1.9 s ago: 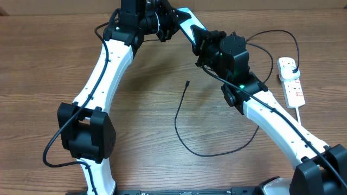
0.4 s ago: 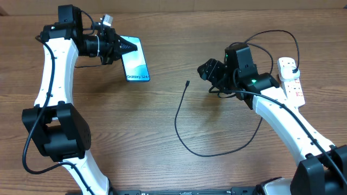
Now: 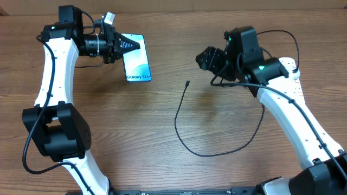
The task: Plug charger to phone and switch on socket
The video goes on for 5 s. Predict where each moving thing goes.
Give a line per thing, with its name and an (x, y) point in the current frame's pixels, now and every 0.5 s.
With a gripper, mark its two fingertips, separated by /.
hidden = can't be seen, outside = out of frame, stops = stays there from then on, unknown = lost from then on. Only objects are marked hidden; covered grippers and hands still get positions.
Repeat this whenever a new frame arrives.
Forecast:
black charger cable plug: (187, 84) (187, 84) (187, 84) (187, 84) (187, 84) (187, 84) (187, 84) (187, 84) (183, 83) (184, 80) (190, 66)
robot's right gripper: (198, 59)/(213, 66) (193, 59)/(207, 65) (192, 68)/(204, 73) (191, 66)/(202, 72) (192, 66)/(200, 71) (187, 74)/(195, 78) (183, 82)/(191, 86) (181, 85)/(187, 88) (183, 87)/(183, 87) (184, 83)/(184, 83) (190, 75)/(190, 75)

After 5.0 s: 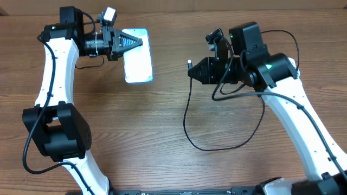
blue-screen Galaxy smartphone: (137, 56) (136, 49) (140, 47) (145, 47) (145, 47) (149, 47) (150, 47) (150, 47) (150, 47) (151, 48) (149, 62)
black charger cable plug: (190, 66) (157, 87) (151, 82) (150, 82) (150, 79) (150, 79) (152, 79) (152, 78) (152, 76) (153, 77) (149, 90)
robot's left gripper: (141, 40)/(141, 40) (140, 34)/(140, 34) (145, 32)/(145, 32) (149, 32)/(149, 32) (150, 32)/(150, 32) (154, 34)/(154, 34) (154, 34)/(154, 33) (154, 34)/(154, 33) (154, 33)/(154, 33) (155, 33)/(155, 33) (151, 47)/(151, 47)
robot's right gripper: (190, 75)/(190, 75) (158, 94)/(158, 94) (153, 90)/(153, 90) (150, 89)/(150, 89) (150, 87)/(151, 87) (151, 87)/(151, 87) (153, 86)/(153, 86) (153, 85)/(153, 85) (153, 83)/(153, 83) (156, 79)/(160, 80) (170, 81)/(179, 83)

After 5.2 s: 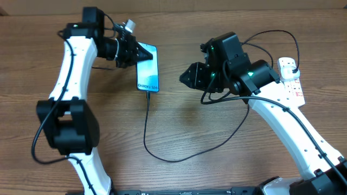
blue-screen Galaxy smartphone: (147, 67) (149, 77) (150, 82) (151, 85) (151, 86) stops
black charger cable plug: (148, 95) (148, 101) (149, 104) (151, 106) (152, 108) stops
robot's left gripper: (152, 57)/(152, 57) (156, 72)/(156, 72) (154, 71)/(154, 71) (154, 76)/(155, 75) (151, 79)/(155, 78) (145, 81)/(156, 77) (136, 81)/(149, 78) (107, 38)/(135, 34) (99, 29)/(130, 26) stops
robot's right gripper: (182, 80)/(191, 82) (187, 83)/(200, 85) (188, 83)/(200, 86) (188, 83)/(201, 86) (188, 84)/(201, 87) (189, 85)/(201, 87) (190, 85)/(203, 87) (251, 66)/(253, 67) (326, 64)/(326, 64) (316, 79)/(316, 79) (309, 81)/(309, 81)

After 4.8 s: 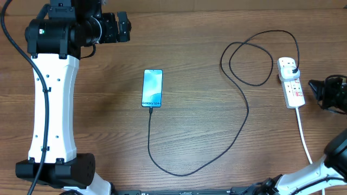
robot's right gripper: (311, 81)/(311, 81) (301, 80)/(301, 80) (299, 79)/(299, 79) (297, 80)/(297, 80) (296, 80)/(296, 80) (317, 84)/(317, 84) (294, 60)/(295, 62) (262, 76)/(287, 83) (261, 78)/(286, 86) (246, 79)/(276, 78) (245, 100)/(273, 96)

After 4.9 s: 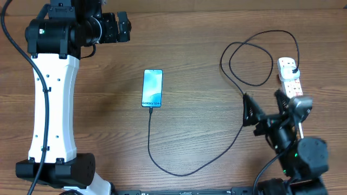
robot's left gripper: (99, 29)/(130, 26) (99, 29)/(130, 26) (99, 29)/(130, 26) (99, 29)/(130, 26) (99, 29)/(130, 26) (99, 29)/(130, 26) (99, 29)/(130, 26) (97, 29)/(128, 26) (86, 65)/(120, 63) (81, 88)/(116, 87) (86, 99)/(118, 99)
robot's right gripper: (246, 95)/(275, 91) (240, 109)/(267, 105) (239, 111)/(265, 107) stops

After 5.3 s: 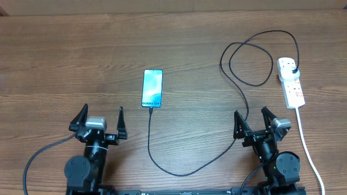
robot's left gripper: (88, 105)/(121, 107) (91, 108)/(123, 112) (96, 112)/(126, 116) stops

